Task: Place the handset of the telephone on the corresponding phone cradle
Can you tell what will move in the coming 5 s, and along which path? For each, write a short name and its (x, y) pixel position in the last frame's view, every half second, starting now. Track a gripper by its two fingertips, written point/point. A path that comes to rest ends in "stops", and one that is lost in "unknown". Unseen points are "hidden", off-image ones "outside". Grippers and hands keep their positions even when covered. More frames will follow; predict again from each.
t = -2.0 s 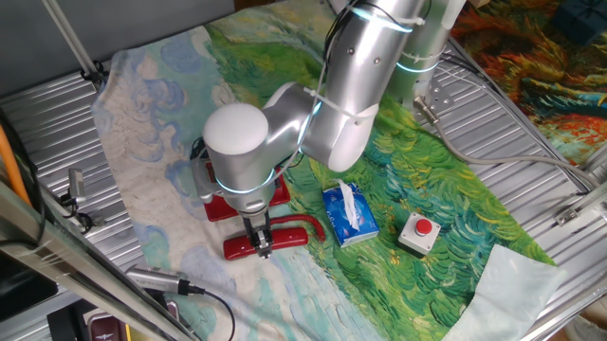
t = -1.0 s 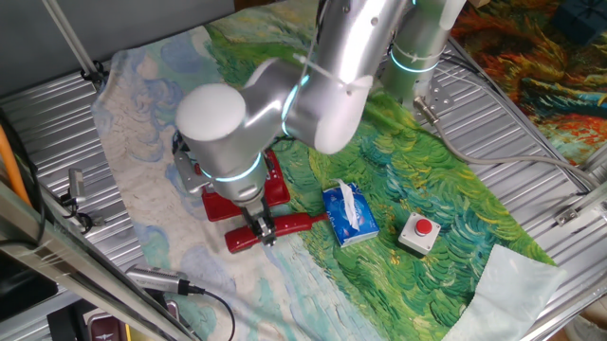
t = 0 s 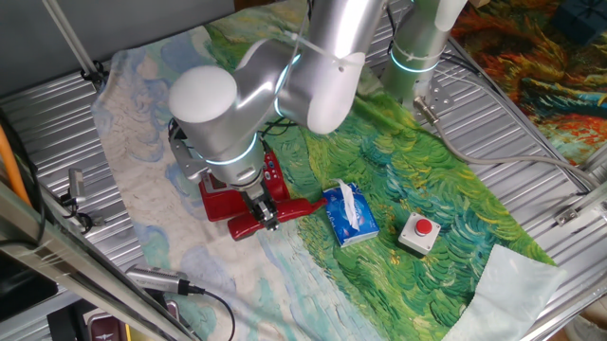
red telephone handset: (270, 217) (271, 207) (268, 196) (263, 196) (257, 196) (254, 193) (255, 193) (253, 194) (250, 195) stops
gripper: (272, 226)/(263, 211) (272, 215)/(262, 200) (271, 201)/(261, 188) (265, 203)/(255, 189) (259, 204)/(248, 190) (257, 202)/(247, 187) (255, 200)/(247, 186) (253, 203)/(244, 189) (252, 204)/(243, 189) stops

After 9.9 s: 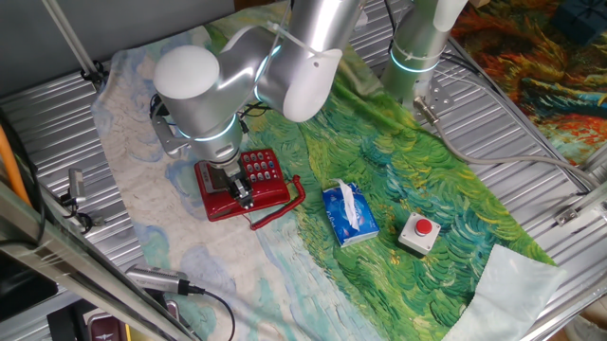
gripper: (246, 205)/(237, 190) (246, 205)/(238, 190) (246, 205)/(238, 191) (246, 206)/(238, 191) (247, 201)/(239, 186) (246, 203)/(238, 189) (245, 203)/(237, 189) (244, 204)/(236, 190) (244, 205)/(234, 188) (247, 203)/(228, 175) (249, 198)/(231, 173)

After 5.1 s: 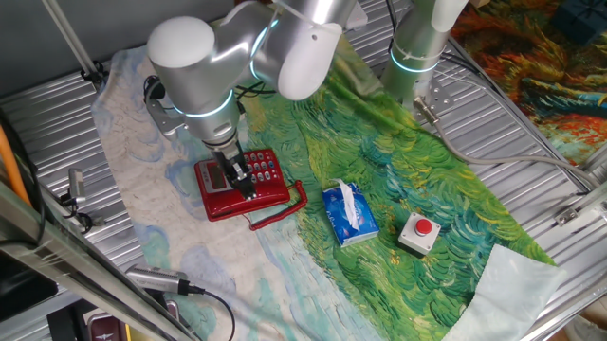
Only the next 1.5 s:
gripper: (249, 198)/(231, 173) (246, 193)/(236, 180) (241, 189)/(240, 188) (241, 187)/(241, 187)

